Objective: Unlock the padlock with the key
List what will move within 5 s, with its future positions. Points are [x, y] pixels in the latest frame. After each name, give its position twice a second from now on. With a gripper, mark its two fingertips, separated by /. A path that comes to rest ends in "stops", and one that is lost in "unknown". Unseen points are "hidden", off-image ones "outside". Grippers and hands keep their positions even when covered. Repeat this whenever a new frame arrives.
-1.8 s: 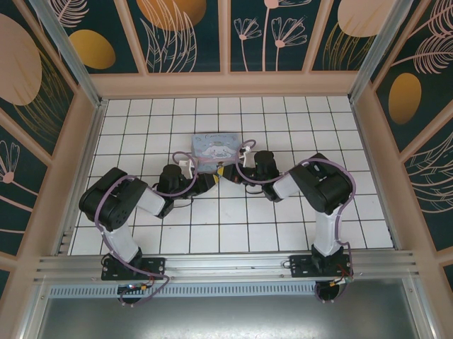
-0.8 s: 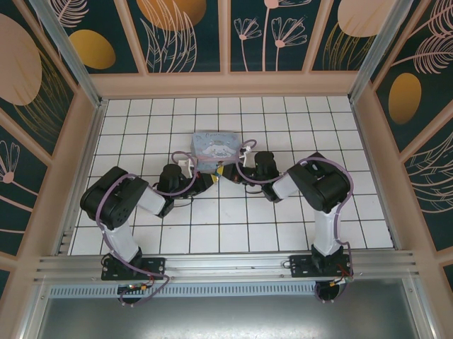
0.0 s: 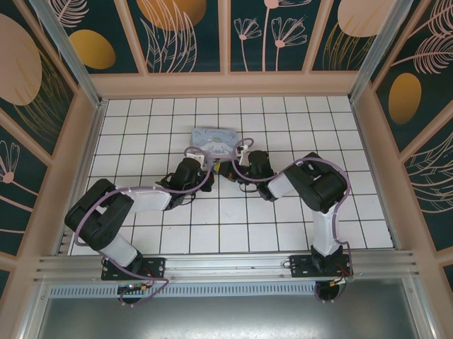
light blue cartoon tin box: [214, 148] [212, 150] [213, 161] [214, 164] [215, 164] [217, 162] [219, 161] [220, 160] [221, 159] [223, 157] [224, 156]
small blue padlock: [215, 167] [215, 168] [219, 182] [221, 184] [222, 184] [224, 181] [226, 180] [227, 178] [228, 176] [229, 173] [231, 171]
small metal key: [214, 174] [214, 176] [217, 190] [218, 191] [219, 191] [221, 189] [222, 188] [223, 185] [224, 183] [225, 181] [227, 179]
robot's left gripper: [211, 176]/[212, 176] [207, 174]/[216, 174] [204, 163]/[218, 163] [194, 167]/[210, 165] [186, 166]/[202, 167] [189, 163]/[204, 165] [191, 162]/[205, 164] [193, 161]/[206, 163] [197, 160]/[207, 161] [201, 159]/[209, 160] [203, 158]/[211, 159]
robot's right gripper: [216, 168]/[216, 168] [215, 171]/[216, 171] [221, 180]/[221, 180] [223, 183]/[224, 183] [224, 183]/[224, 183] [225, 181]/[226, 181] [227, 178]/[228, 178] [228, 178]/[228, 178] [229, 175]/[230, 175] [232, 171]/[233, 171] [235, 169]/[236, 169]

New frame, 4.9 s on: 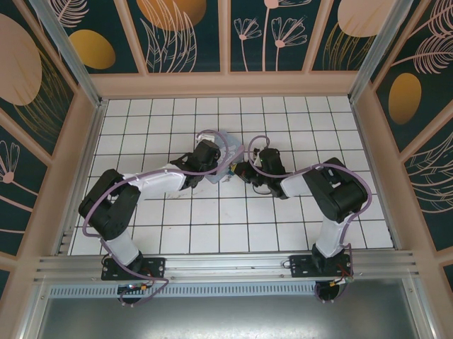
light blue cartoon tin box: [224, 157] [226, 154] [228, 152] [232, 152] stops
small blue padlock: [230, 172] [235, 167] [238, 162] [243, 164] [244, 162] [246, 159] [246, 162] stops
small metal key: [226, 180] [231, 174] [235, 170] [240, 171] [241, 169] [243, 167] [244, 169] [244, 170] [246, 171] stops
robot's left gripper: [202, 158]/[210, 159] [208, 157]/[214, 158] [208, 157]/[214, 158] [213, 156]/[218, 157] [214, 156]/[218, 157] stops
robot's right gripper: [235, 169]/[235, 170] [240, 163]/[241, 164] [241, 160]/[241, 161] [247, 162]/[247, 162] [248, 159]/[248, 159] [249, 155]/[249, 156] [250, 159]/[251, 159] [249, 159]/[251, 161] [249, 160]/[252, 163] [248, 162]/[250, 164] [249, 164]/[252, 167]

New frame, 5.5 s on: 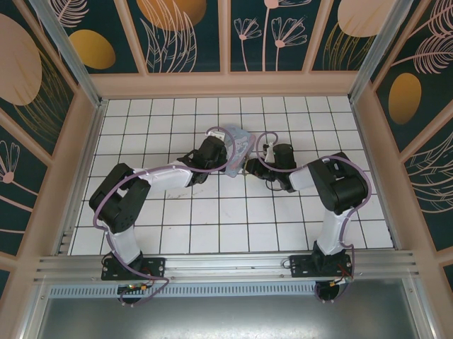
light blue cartoon tin box: [235, 150] [234, 150] [234, 150] [235, 150] [235, 150] [233, 151] [224, 154] stops
small blue padlock: [246, 165] [245, 163] [246, 163] [248, 161] [255, 155] [251, 166] [233, 193] [228, 204] stops
small metal key: [244, 172] [243, 171] [243, 171] [245, 169] [250, 164] [247, 174] [230, 202] [224, 212] stops
robot's left gripper: [217, 156]/[220, 156] [216, 155]/[219, 156] [216, 155]/[218, 156] [216, 155]/[219, 156] [216, 155]/[219, 156] [211, 155]/[224, 158] [199, 154]/[220, 160] [195, 141]/[220, 144] [158, 122]/[186, 119] [116, 138]/[143, 129] [117, 159]/[143, 153]
robot's right gripper: [245, 166]/[248, 167] [245, 164]/[246, 165] [248, 165]/[248, 165] [249, 164]/[249, 164] [257, 155]/[257, 155] [252, 167]/[252, 167] [229, 200]/[229, 200] [229, 198]/[237, 202] [275, 137]/[292, 147] [310, 134]/[333, 146] [318, 150]/[342, 159]

